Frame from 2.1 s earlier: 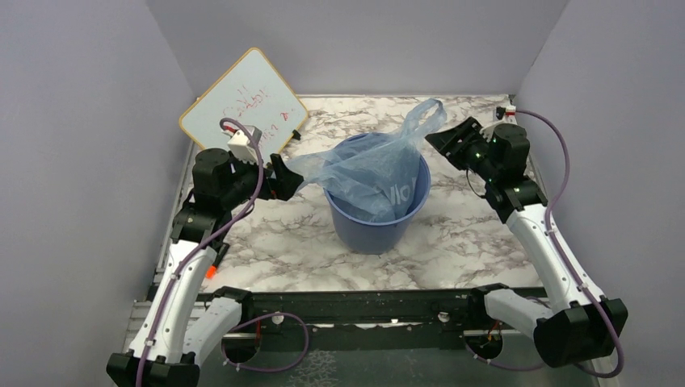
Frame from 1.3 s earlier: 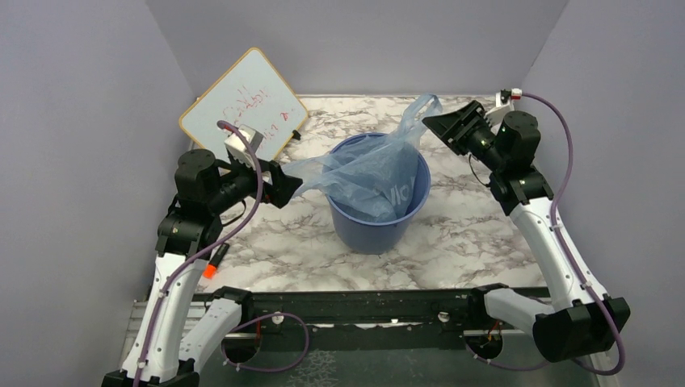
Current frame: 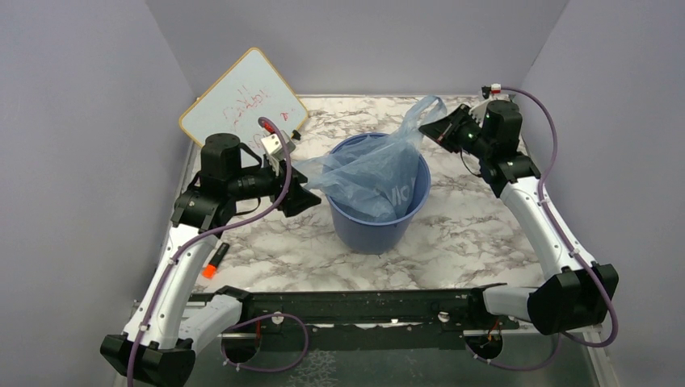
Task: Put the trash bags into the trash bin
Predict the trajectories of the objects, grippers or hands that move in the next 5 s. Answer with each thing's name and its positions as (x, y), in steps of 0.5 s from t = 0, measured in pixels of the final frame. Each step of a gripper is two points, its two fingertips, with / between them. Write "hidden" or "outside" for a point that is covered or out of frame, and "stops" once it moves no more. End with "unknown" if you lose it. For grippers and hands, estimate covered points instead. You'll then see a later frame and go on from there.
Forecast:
light blue plastic trash bag: (376, 171) (379, 174) (380, 180) (380, 186) (382, 193) stops
robot's left gripper: (309, 179)/(321, 198) (320, 192)/(321, 194) (324, 214)/(324, 214) (328, 232)/(328, 232) (338, 244)/(338, 244) (341, 230)/(341, 230) (330, 214)/(334, 218) (305, 192)/(325, 204) (292, 172)/(320, 186) (297, 174)/(324, 194) (307, 179)/(321, 191)
robot's right gripper: (422, 128)/(422, 128) (429, 130)/(429, 130) (438, 153)/(438, 153) (445, 174)/(445, 174) (435, 200)/(435, 200) (435, 195)/(436, 195) (440, 189)/(444, 190) (459, 185)/(470, 187) (463, 174)/(477, 169) (443, 169)/(455, 154) (442, 167)/(452, 151)

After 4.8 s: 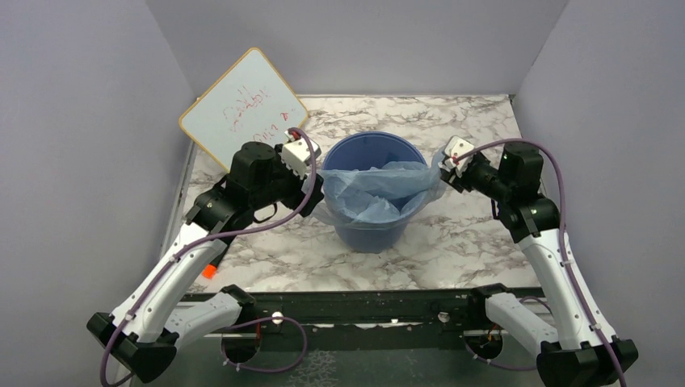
light blue plastic trash bag: (379, 192) (379, 192) (378, 192) (378, 190) (374, 179) stops
robot's left gripper: (302, 176)/(323, 195) (311, 183)/(316, 187) (319, 186)/(319, 186) (311, 175)/(311, 175) (303, 163)/(303, 163) (301, 161)/(301, 161) (310, 169)/(310, 169) (315, 174)/(315, 174) (309, 178)/(312, 179) (296, 184)/(314, 185) (297, 187)/(315, 188)
robot's right gripper: (440, 168)/(450, 153) (446, 156)/(454, 142) (435, 162)/(436, 157) (444, 152)/(444, 152) (445, 132)/(446, 132) (434, 133)/(435, 133) (423, 158)/(424, 158) (416, 176)/(418, 175) (421, 160)/(445, 159) (446, 167)/(475, 177) (440, 186)/(449, 198)

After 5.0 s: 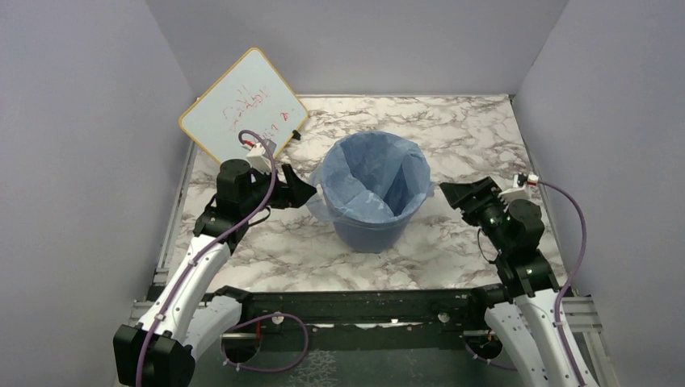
robot's left gripper: (296, 187)/(315, 188) (297, 187)/(316, 188) (285, 164)/(310, 169) (323, 133)/(347, 150) (356, 128)/(377, 156) (381, 123)/(394, 155) (385, 134)/(391, 148) (382, 134)/(386, 144) (379, 136)/(383, 145) stops
robot's right gripper: (443, 183)/(455, 195) (424, 195)/(425, 206) (426, 197)/(427, 207) (426, 194)/(426, 204) (429, 193)/(429, 205) (426, 191)/(426, 203) (423, 198)/(423, 200) (420, 211)/(420, 211) (439, 207)/(441, 211) (436, 187)/(441, 195) (426, 200)/(426, 200)

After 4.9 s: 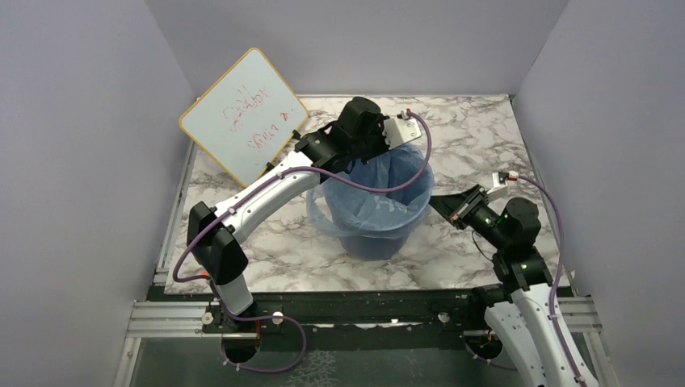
light blue plastic trash bag: (374, 189) (379, 189) (383, 192) (385, 193) (388, 194) (390, 195) (393, 196) (394, 196) (395, 196) (399, 194) (400, 193)
blue trash bin: (377, 200) (384, 200) (388, 201) (392, 201) (394, 201) (399, 200) (403, 200) stops
robot's left gripper: (377, 138)/(380, 145) (378, 137)/(381, 144) (378, 139)/(380, 144) (381, 140)/(383, 145) (381, 141)/(383, 145) (383, 141)/(384, 145) (383, 141)/(384, 144) (383, 141)/(384, 144) (376, 139)/(385, 159) (370, 122)/(388, 154) (314, 142)/(346, 166)
robot's right gripper: (427, 198)/(427, 198) (443, 193)/(449, 197) (439, 179)/(442, 180) (442, 189)/(447, 190) (446, 192)/(446, 192) (443, 197)/(445, 197) (445, 196)/(445, 196) (462, 199)/(462, 199) (460, 203)/(472, 207) (466, 176)/(480, 181) (465, 167)/(482, 174)

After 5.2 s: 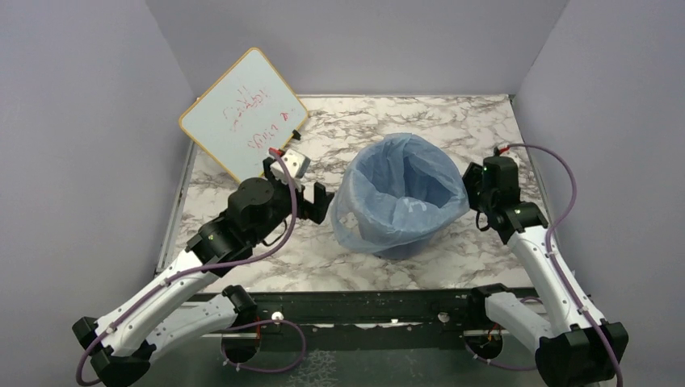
light blue plastic trash bag: (399, 192) (385, 192) (370, 186) (365, 183) (364, 183) (359, 182) (361, 186) (362, 186) (367, 187) (376, 188) (377, 188)
blue trash bin: (406, 198) (390, 199) (373, 194) (367, 192) (366, 193) (362, 194) (362, 196) (363, 196) (367, 197) (377, 197) (379, 197)
robot's left gripper: (302, 176)/(333, 193) (294, 214)/(324, 217) (293, 212)/(324, 213) (284, 200)/(316, 201) (279, 207)/(310, 206) (279, 210)/(311, 208) (274, 204)/(304, 201) (287, 198)/(312, 194) (306, 209)/(323, 206) (312, 209)/(333, 208) (301, 208)/(323, 208)
robot's right gripper: (456, 189)/(473, 196) (425, 226)/(437, 233) (400, 235)/(410, 239) (416, 224)/(431, 231) (427, 181)/(442, 190) (404, 189)/(413, 195) (411, 206)/(421, 213) (409, 204)/(420, 211) (411, 209)/(422, 217) (429, 206)/(443, 216) (431, 206)/(445, 216)

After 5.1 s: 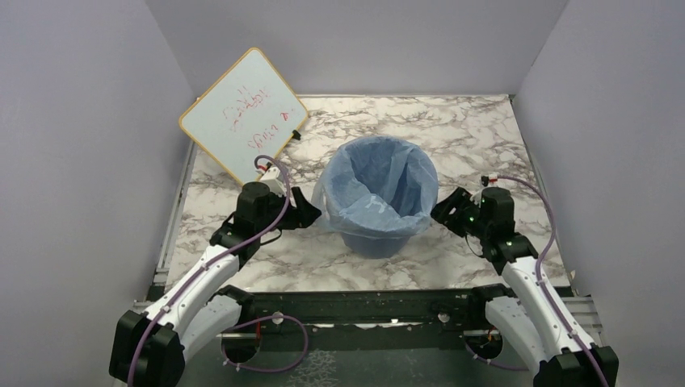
robot's left gripper: (305, 211)/(320, 211) (318, 219)/(321, 219) (313, 215)/(326, 215) (298, 212)/(321, 208) (301, 214)/(324, 211) (304, 215)/(327, 212) (308, 216)/(329, 214) (313, 215)/(330, 214) stops
robot's right gripper: (427, 209)/(439, 217) (421, 214)/(431, 221) (442, 153)/(463, 155) (371, 168)/(388, 155) (370, 187)/(389, 174) (364, 198)/(390, 182) (359, 205)/(385, 189) (361, 218)/(382, 203) (367, 237)/(387, 223) (364, 225)/(387, 211) (355, 225)/(375, 213)

